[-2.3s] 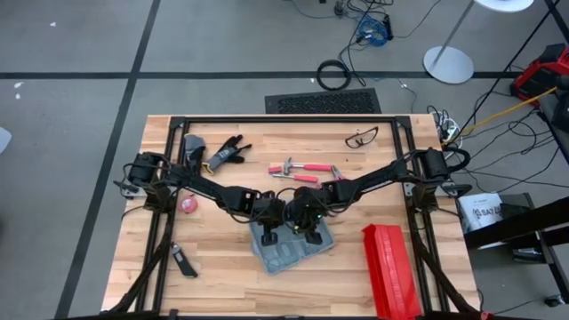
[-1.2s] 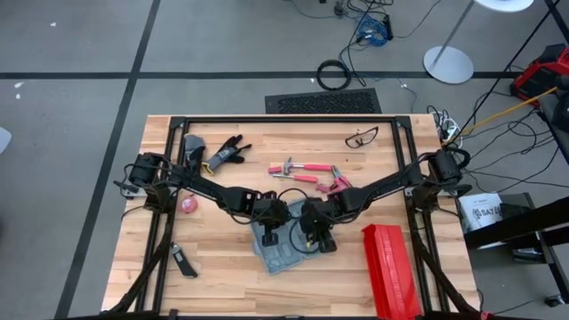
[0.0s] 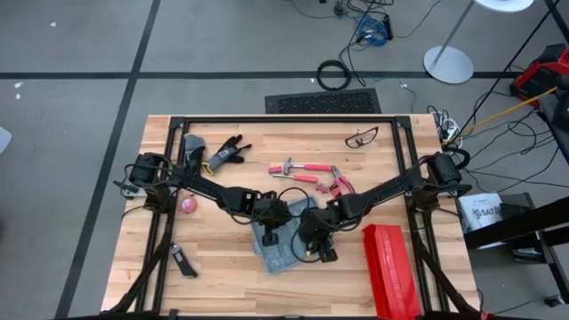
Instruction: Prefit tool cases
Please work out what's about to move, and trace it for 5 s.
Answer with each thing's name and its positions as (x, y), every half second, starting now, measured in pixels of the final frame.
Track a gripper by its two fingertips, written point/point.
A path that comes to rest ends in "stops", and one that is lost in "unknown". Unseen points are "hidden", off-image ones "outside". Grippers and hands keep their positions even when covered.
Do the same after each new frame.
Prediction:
robot's left gripper: (281, 224)/(281, 224) (282, 224)/(282, 224) (283, 224)/(283, 224) (278, 228)/(278, 228) (279, 225)/(279, 225) (267, 214)/(267, 214) (259, 200)/(259, 200) (254, 213)/(254, 214) (270, 223)/(270, 223) (270, 221)/(270, 222) (272, 211)/(272, 212)
robot's right gripper: (309, 252)/(306, 244) (305, 255)/(303, 249) (303, 245)/(303, 245) (320, 191)/(320, 190) (310, 189)/(310, 186) (320, 195)/(321, 192) (318, 201)/(318, 198) (320, 210)/(320, 206) (322, 207)/(321, 202) (319, 210)/(319, 200) (318, 205)/(319, 203)

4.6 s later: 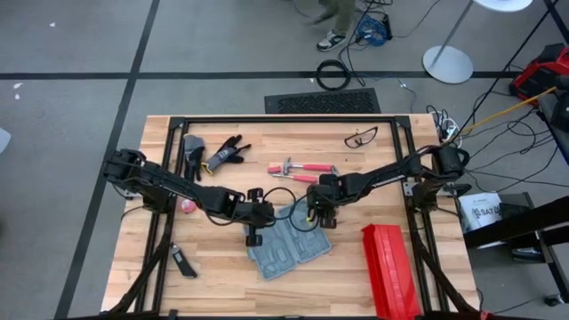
robot's left gripper: (271, 219)/(271, 220) (272, 210)/(272, 211) (272, 211)/(272, 211) (262, 206)/(262, 206) (245, 204)/(245, 205) stops
robot's right gripper: (319, 210)/(320, 201) (320, 202)/(320, 201) (323, 213)/(324, 212) (298, 237)/(299, 236) (297, 247)/(299, 246) (299, 249)/(301, 248) (297, 250)/(299, 249) (295, 251)/(299, 248) (294, 248)/(300, 244) (293, 246)/(293, 246) (292, 243)/(292, 243)

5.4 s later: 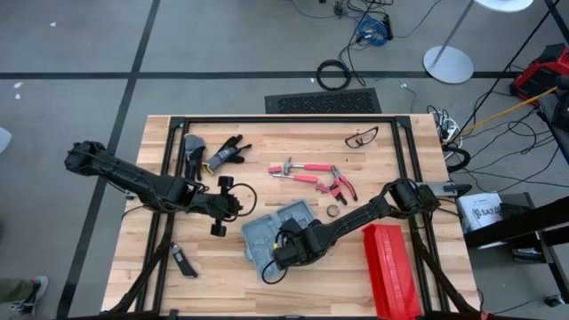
robot's left gripper: (242, 207)/(242, 208) (242, 207)/(242, 208) (244, 207)/(244, 208) (254, 191)/(254, 191) (272, 207)/(272, 208) (273, 190)/(273, 191) (279, 181)/(279, 182) (277, 168)/(277, 168) (279, 181)/(279, 182) stops
robot's right gripper: (293, 242)/(293, 242) (293, 245)/(293, 245) (299, 226)/(299, 226) (315, 214)/(315, 214) (333, 194)/(333, 194) (314, 209)/(314, 209) (305, 236)/(305, 236) (295, 236)/(295, 236) (293, 236)/(293, 236) (294, 238)/(294, 238) (290, 243)/(290, 243)

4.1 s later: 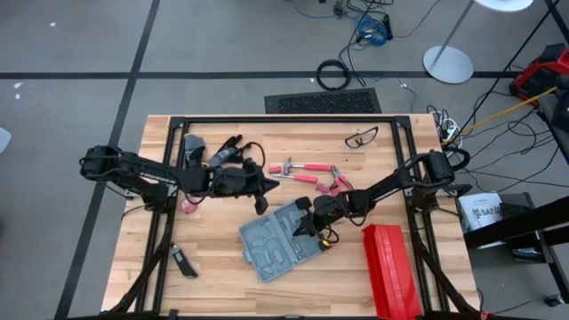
robot's left gripper: (279, 183)/(279, 183) (279, 183)/(279, 183) (279, 187)/(279, 187) (279, 189)/(279, 189) (279, 189)/(279, 189) (279, 189)/(279, 189) (279, 190)/(279, 191) (278, 193)/(279, 194) (276, 200)/(276, 201) (276, 201)/(276, 201) (272, 204)/(272, 205)
robot's right gripper: (293, 236)/(293, 236) (294, 238)/(294, 238) (290, 243)/(290, 243) (288, 244)/(288, 244) (287, 244)/(287, 244) (287, 247)/(287, 247) (288, 245)/(288, 245) (296, 231)/(296, 231) (332, 212)/(332, 207) (334, 218)/(333, 210) (324, 211)/(324, 211)

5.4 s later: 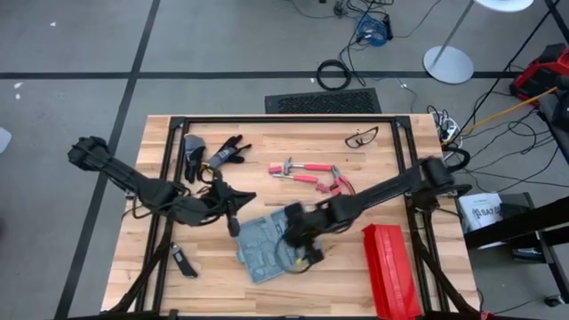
robot's left gripper: (257, 193)/(257, 194) (247, 205)/(247, 205) (244, 209)/(244, 210) (247, 212)/(247, 213) (247, 213)/(247, 214) (247, 213)/(247, 214) (247, 213)/(247, 214) (247, 214)/(247, 215) (247, 215)/(247, 216) (247, 222)/(247, 223) (251, 229)/(251, 229)
robot's right gripper: (289, 244)/(289, 244) (268, 274)/(268, 273) (261, 280)/(261, 279) (260, 279)/(260, 278) (263, 281)/(261, 277) (266, 281)/(264, 277) (257, 280)/(254, 275) (256, 275)/(256, 275) (256, 276)/(256, 276) (263, 271)/(263, 271) (269, 270)/(269, 270)

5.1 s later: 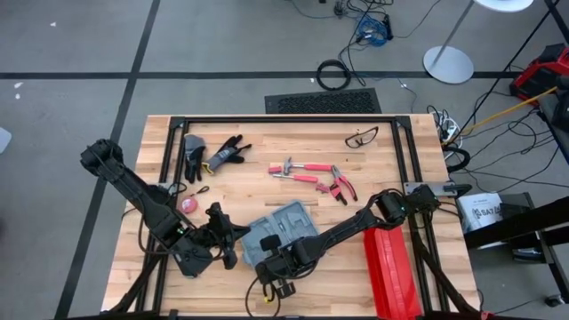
robot's left gripper: (251, 229)/(251, 229) (251, 229)/(251, 229) (251, 229)/(251, 229) (251, 228)/(251, 229) (251, 228)/(251, 229) (251, 228)/(251, 228) (251, 228)/(251, 228) (251, 227)/(251, 228) (251, 227)/(251, 227) (251, 226)/(251, 227) (256, 206)/(256, 207)
robot's right gripper: (268, 271)/(268, 271) (265, 273)/(265, 273) (261, 276)/(261, 276) (262, 278)/(262, 278) (259, 276)/(259, 276) (261, 264)/(261, 264) (265, 262)/(265, 262) (264, 270)/(264, 270) (264, 273)/(264, 273) (275, 249)/(275, 249) (319, 197)/(319, 197)

